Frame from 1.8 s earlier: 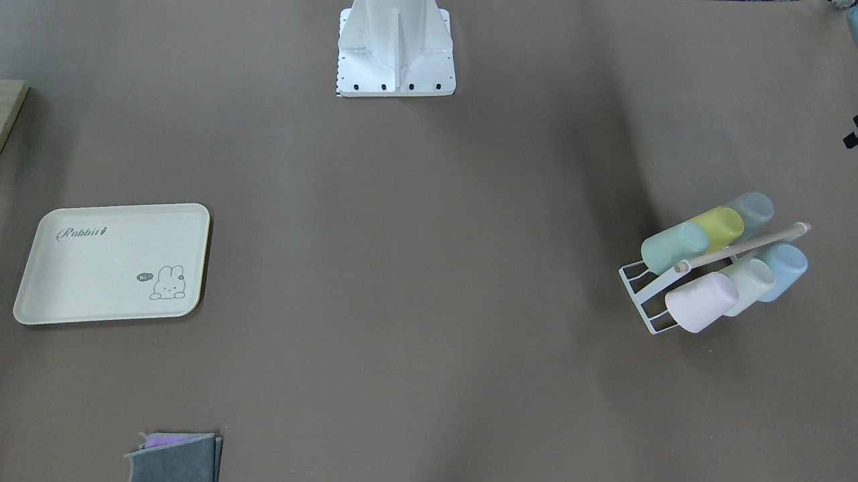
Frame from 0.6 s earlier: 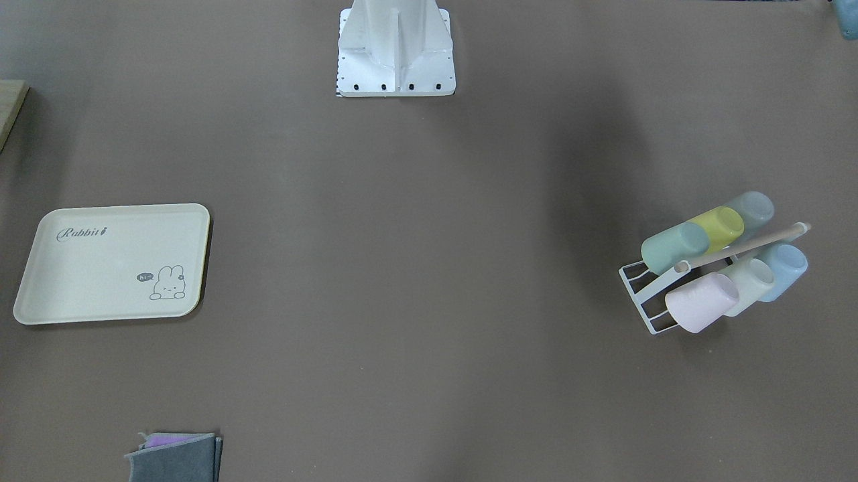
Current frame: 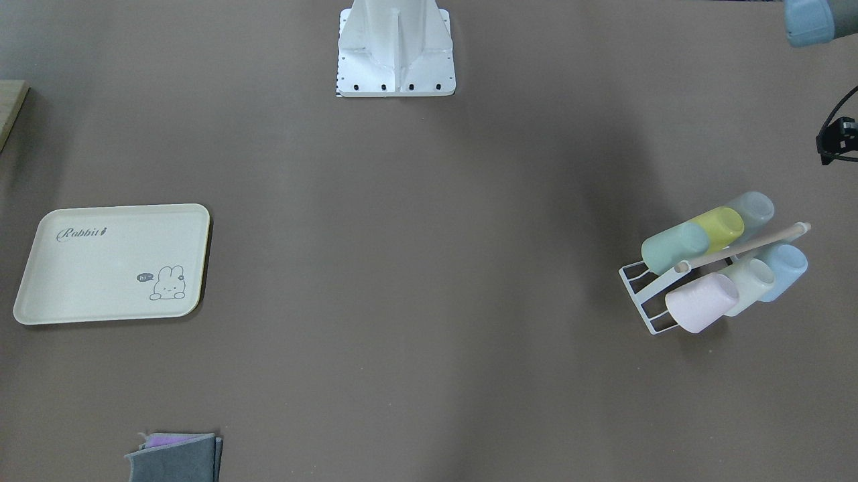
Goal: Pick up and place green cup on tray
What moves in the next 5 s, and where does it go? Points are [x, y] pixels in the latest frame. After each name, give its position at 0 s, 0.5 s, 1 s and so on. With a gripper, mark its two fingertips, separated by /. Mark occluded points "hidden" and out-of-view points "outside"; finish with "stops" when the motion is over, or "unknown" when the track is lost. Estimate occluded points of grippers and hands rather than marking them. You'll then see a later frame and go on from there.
white rabbit tray: [114, 264] [114, 264] [114, 264] [114, 264] [114, 264] [114, 264] [114, 264] [115, 264] [124, 263] [131, 263] [151, 274]
robot's left gripper: outside/[823, 161] [826, 178]/[759, 167] [757, 192]/[708, 169] [686, 233]/[671, 193] [663, 254]/[662, 210] [650, 255]/[654, 212] [654, 261]/[661, 220] [664, 263]/[671, 222] [675, 267]/[682, 227] [684, 271]/[692, 231] [688, 271]/[696, 234]
robot's right gripper: outside outside outside [2, 232]/outside [15, 271]/outside [45, 269]/[5, 273] [58, 267]/[22, 271] [56, 268]/[30, 270] [50, 266]/[43, 267] [45, 265]/[44, 265] [45, 274]/[44, 274]

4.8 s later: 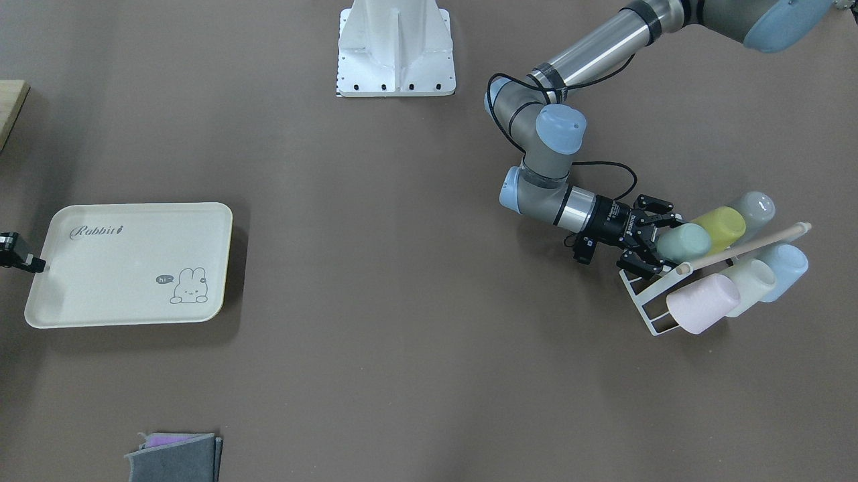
green cup: [678, 245] [680, 243] [685, 234] [695, 208] [664, 197] [614, 193] [562, 194] [519, 197] [477, 199] [458, 213] [450, 234]
white rabbit tray: [131, 265] [197, 293] [265, 312] [337, 313] [373, 309] [392, 303] [408, 299] stops
robot's left gripper: [687, 272]/[695, 232] [691, 268]/[697, 237] [691, 261]/[698, 230] [706, 236]/[711, 203] [692, 198]/[687, 170] [653, 169]/[626, 163] [592, 190]/[556, 196] [515, 194]/[479, 202] [483, 197]/[447, 205] [478, 235]/[439, 241] [444, 245]/[405, 243]
robot's right gripper: [43, 268]/[41, 269] [76, 303]/[74, 304] [175, 323]/[174, 324] [252, 319]/[251, 319] [305, 311]/[304, 311] [324, 302]/[323, 303] [324, 301]/[322, 301] [292, 322]/[248, 329] [169, 331]/[109, 338] [28, 326]/outside outside

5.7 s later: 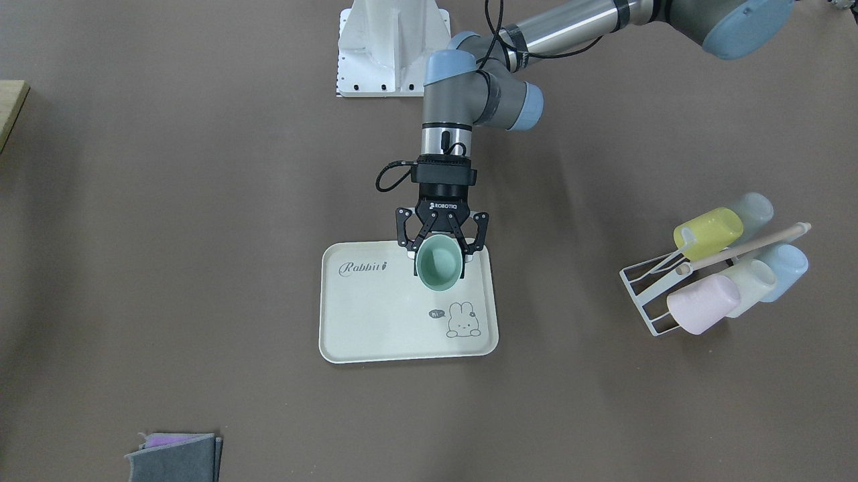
green cup: [438, 261] [433, 273] [428, 286] [423, 298] [414, 295] [406, 292] [405, 291] [403, 291] [403, 289] [406, 285] [409, 280]
robot's left gripper: [458, 279]/[418, 276] [453, 297]/[414, 294] [449, 309]/[411, 307] [441, 314]/[403, 312] [428, 309]/[391, 306] [424, 305]/[388, 302] [422, 305]/[386, 302] [419, 305]/[382, 301] [420, 305]/[384, 302] [425, 302]/[379, 297] [429, 297]/[379, 290]

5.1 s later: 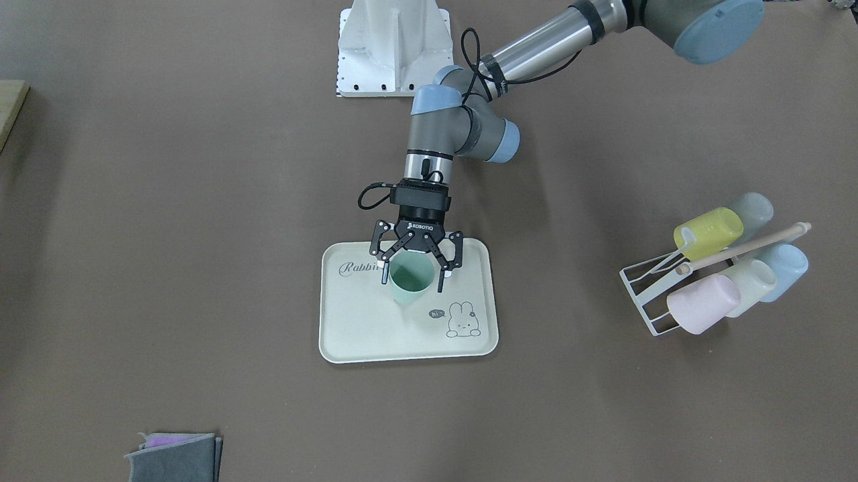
robot's left gripper: [436, 292]/[385, 284] [442, 274]/[389, 260] [460, 293]/[400, 275] [563, 340]/[496, 325] [747, 343]/[678, 335] [843, 284]/[784, 287] outside/[830, 238] outside outside outside outside

